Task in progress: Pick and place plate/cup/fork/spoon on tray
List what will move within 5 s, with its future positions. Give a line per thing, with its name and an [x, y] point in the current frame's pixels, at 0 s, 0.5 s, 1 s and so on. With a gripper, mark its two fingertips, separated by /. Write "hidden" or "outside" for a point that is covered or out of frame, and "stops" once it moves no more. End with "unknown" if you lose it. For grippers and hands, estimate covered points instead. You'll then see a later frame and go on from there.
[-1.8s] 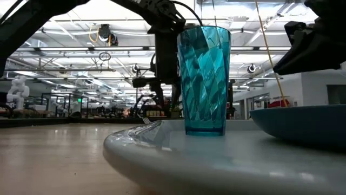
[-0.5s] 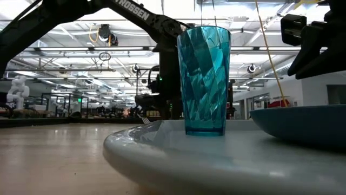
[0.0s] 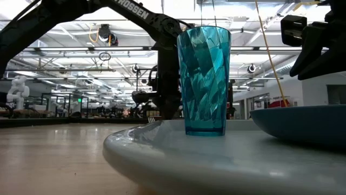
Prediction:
fork with orange handle: [156, 122] [156, 122] [155, 122] [154, 122] [154, 122] [156, 119] [163, 112] [174, 76] [185, 21] hidden hidden
robot's left gripper: [165, 127]/[165, 127] [161, 128]/[161, 128] [156, 118]/[159, 118] [158, 115]/[171, 115] [154, 127]/[162, 127] [162, 126]/[162, 126] [164, 116]/[165, 116] [172, 80]/[172, 80] [185, 24]/[185, 24] outside outside
robot's right gripper: [297, 76]/[292, 74] [297, 76]/[292, 74] [305, 74]/[299, 72] stops

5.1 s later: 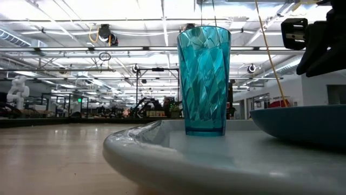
fork with orange handle: hidden hidden hidden hidden [289, 56] [258, 129] [257, 134] [254, 140] [253, 144] stops
robot's left gripper: outside outside outside outside [266, 59]/[268, 58] [244, 122]/[248, 119] [245, 130]/[249, 127] [244, 133]/[253, 127] [245, 136]/[272, 118] [222, 109]/[247, 100] [230, 99]/[247, 95]
robot's right gripper: [305, 74]/[299, 72] [327, 70]/[320, 70] outside/[338, 68] outside/[345, 68] outside outside [333, 65]/[326, 64] [328, 61]/[322, 60] [328, 61]/[322, 60] [328, 56]/[322, 57] [325, 53]/[320, 55]

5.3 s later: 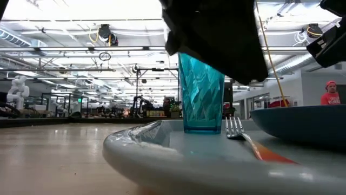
dark blue plate: [308, 126] [308, 126] [310, 126] [310, 126] [310, 126] [310, 126] [315, 124] [318, 124] [318, 124] [322, 124] [326, 123]
robot's left gripper: [252, 83]/[266, 80] [273, 100]/[274, 100] [257, 91]/[257, 91] [269, 97]/[269, 97] [263, 99]/[263, 99] [279, 100]/[280, 100] [270, 108]/[270, 108] [272, 104]/[272, 104] [268, 102]/[269, 102] [268, 101]/[268, 101] [250, 109]/[251, 109]
robot's right gripper: [324, 56]/[320, 59] [328, 51]/[323, 53] [328, 52]/[323, 54] [328, 51]/[323, 53] [333, 51]/[327, 54] outside outside outside outside outside outside

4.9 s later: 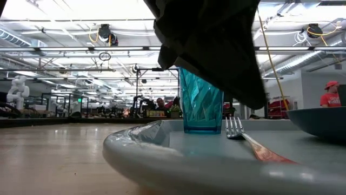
fork with orange handle: [254, 144] [254, 144] [274, 144] [287, 144] [290, 142] [290, 142] [295, 140] [291, 142] stops
robot's left gripper: [263, 103]/[263, 103] [238, 134]/[238, 134] [293, 124]/[293, 124] [285, 129]/[286, 129] [287, 131]/[288, 131] [291, 128]/[292, 128] [299, 135]/[299, 135] [299, 38]/[299, 37] outside [217, 3]/[217, 3] [181, 10]/[181, 10]
robot's right gripper: outside outside outside outside outside outside outside outside [255, 75]/[255, 76] [238, 91]/[239, 90] [226, 107]/[229, 105]

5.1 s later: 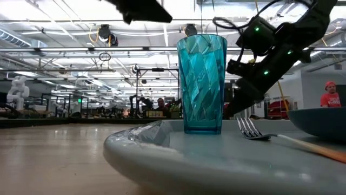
spoon with wooden handle: hidden hidden hidden hidden [237, 82] [233, 52] [245, 14] [273, 10] [278, 20] [257, 31] [242, 52]
robot's left gripper: [173, 17]/[173, 17] [168, 20]/[168, 20] [168, 19]/[168, 18] [169, 15]/[170, 14] [169, 15]/[170, 13] outside outside outside outside outside outside
robot's right gripper: [226, 110]/[230, 107] [225, 121]/[229, 117] [231, 123]/[232, 121] [232, 124]/[232, 123] [234, 96]/[234, 96] [230, 44]/[229, 45] [235, 2]/[234, 3] [255, 1]/[253, 1] [288, 19]/[283, 18] [260, 79]/[256, 74] [257, 82]/[252, 78]

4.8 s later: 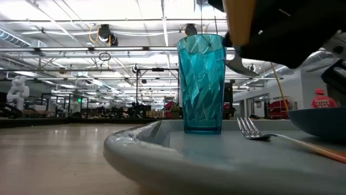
spoon with wooden handle: [241, 36] [245, 76] [248, 104] [252, 132] [253, 144] [253, 144] [253, 144] [250, 145] [246, 145] stops
robot's left gripper: outside outside outside outside outside [271, 68]/[284, 63] [254, 128]/[255, 128] [228, 138]/[229, 138] [217, 137]/[218, 137] [222, 96]/[223, 96] outside
robot's right gripper: [249, 70]/[245, 67] [251, 110]/[246, 107] [260, 144]/[248, 136] [269, 79]/[256, 72] outside outside outside outside outside outside outside

